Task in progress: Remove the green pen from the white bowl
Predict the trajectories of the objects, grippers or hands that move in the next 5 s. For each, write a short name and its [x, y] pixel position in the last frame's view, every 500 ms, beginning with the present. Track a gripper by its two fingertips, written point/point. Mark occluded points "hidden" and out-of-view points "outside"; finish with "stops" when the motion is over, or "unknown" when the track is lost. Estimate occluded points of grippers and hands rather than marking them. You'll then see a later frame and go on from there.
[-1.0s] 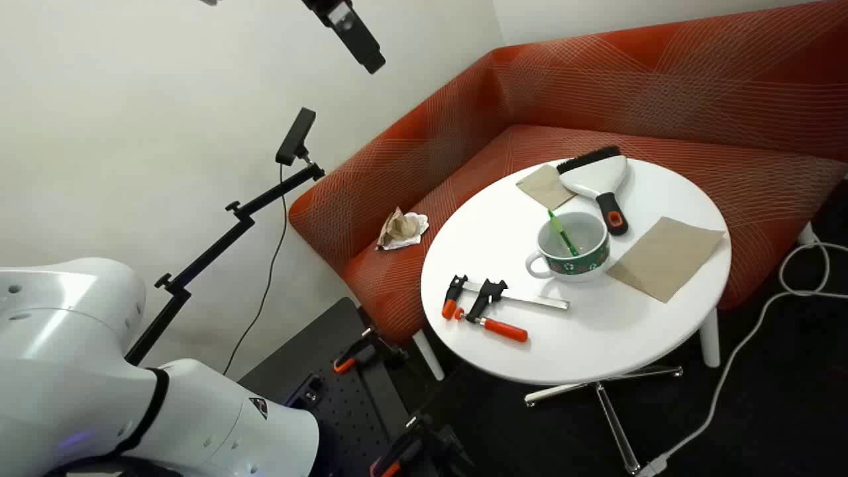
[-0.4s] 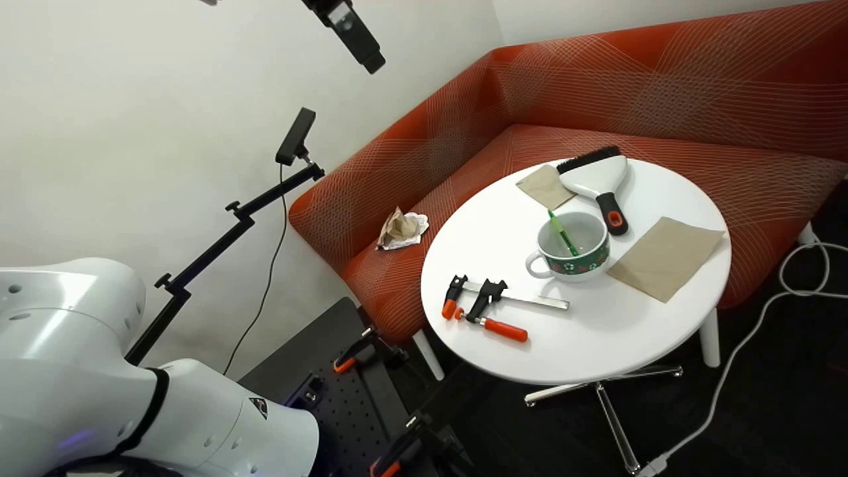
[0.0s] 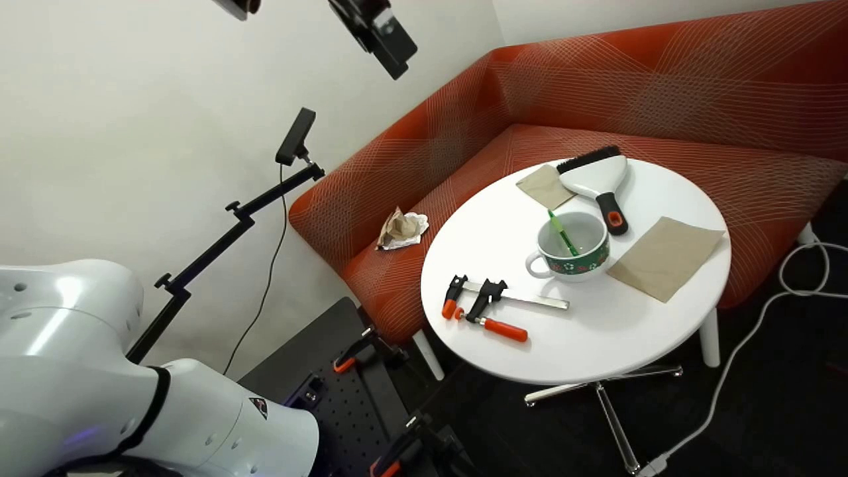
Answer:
gripper: [413, 56]/[404, 72] [503, 90]/[461, 107] [524, 113]/[472, 127] [523, 125]/[469, 136] [532, 160]/[478, 168] [575, 174]/[518, 189] [578, 180]/[522, 195] [578, 196]/[526, 215] [594, 211]/[543, 231] [583, 225]/[560, 234] [581, 233]/[557, 242]

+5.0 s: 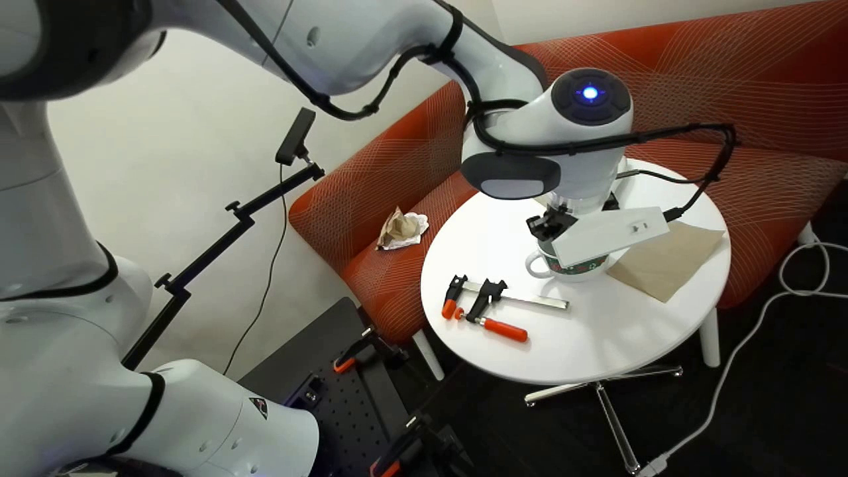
green pen: hidden hidden hidden [560, 225] [531, 207] [487, 206] [466, 221] [468, 228] [483, 234] stops
gripper: [581, 233]/[557, 242] [583, 237]/[560, 245] [572, 238]/[566, 240] [569, 224]/[563, 226] [532, 199]/[526, 202] [486, 199]/[481, 202] [464, 215]/[460, 218] [465, 223]/[461, 226] [480, 228]/[476, 232] [490, 214]/[473, 233] [494, 203]/[470, 227]

